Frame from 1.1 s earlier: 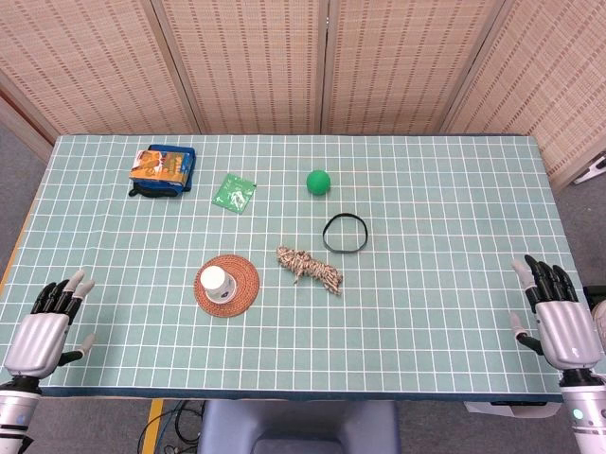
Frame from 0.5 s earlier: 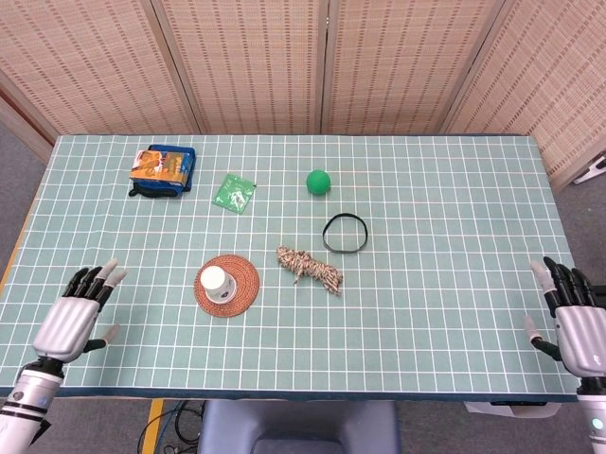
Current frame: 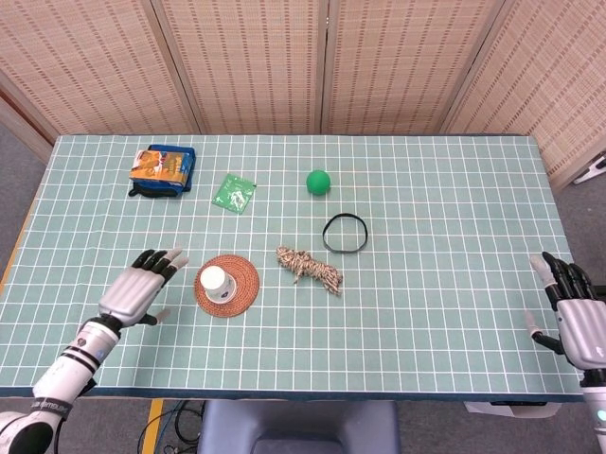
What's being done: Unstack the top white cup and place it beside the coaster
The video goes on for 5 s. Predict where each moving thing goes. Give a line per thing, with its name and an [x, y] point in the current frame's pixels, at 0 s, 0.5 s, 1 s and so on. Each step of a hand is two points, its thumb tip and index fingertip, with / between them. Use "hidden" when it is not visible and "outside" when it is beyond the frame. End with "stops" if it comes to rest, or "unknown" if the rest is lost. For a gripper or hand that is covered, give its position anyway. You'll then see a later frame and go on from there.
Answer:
white paper cup: [218, 284] [218, 284] [218, 284] [218, 284] [218, 284] [218, 284] [217, 284] [217, 284] [215, 280] [201, 273] [178, 269]
left robot hand: [169, 311]/[187, 259] [197, 300]/[216, 253] [199, 297]/[219, 257] [201, 296]/[220, 259] [202, 293]/[219, 262] [202, 292]/[218, 263] [202, 291]/[217, 264] [203, 290]/[217, 264] [202, 287]/[215, 262] [186, 282]/[199, 254] [162, 278]/[173, 250]
right robot hand: [528, 312]/[532, 258] [536, 308]/[544, 254] [542, 306]/[551, 252] [543, 306]/[552, 252] [543, 305]/[553, 252] [543, 305]/[554, 252] [544, 305]/[554, 252] [544, 306]/[554, 252] [544, 306]/[555, 252] [542, 307]/[552, 252] [537, 308]/[546, 254]

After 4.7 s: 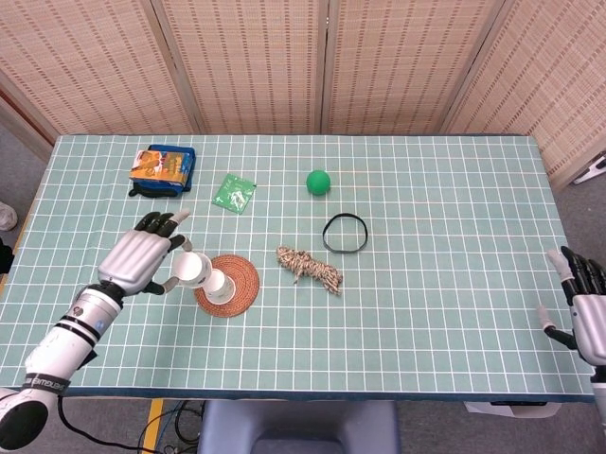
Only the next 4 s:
white paper cup: [193, 270] [168, 268] [150, 272] [144, 277] [146, 279] [149, 281] stops
left robot hand: [177, 279]/[189, 251] [151, 277]/[162, 249] [133, 280]/[143, 253] [127, 285]/[136, 259] [130, 287]/[137, 262] [133, 289]/[141, 264] [137, 290]/[145, 251] [115, 311]/[119, 260] [98, 326]/[99, 270]
right robot hand: [541, 307]/[550, 253] [535, 308]/[543, 255] [529, 309]/[533, 255] [525, 311]/[528, 257] [522, 310]/[526, 257] [521, 309]/[524, 257] [521, 310]/[524, 256] [516, 314]/[517, 261] [513, 317]/[512, 264]

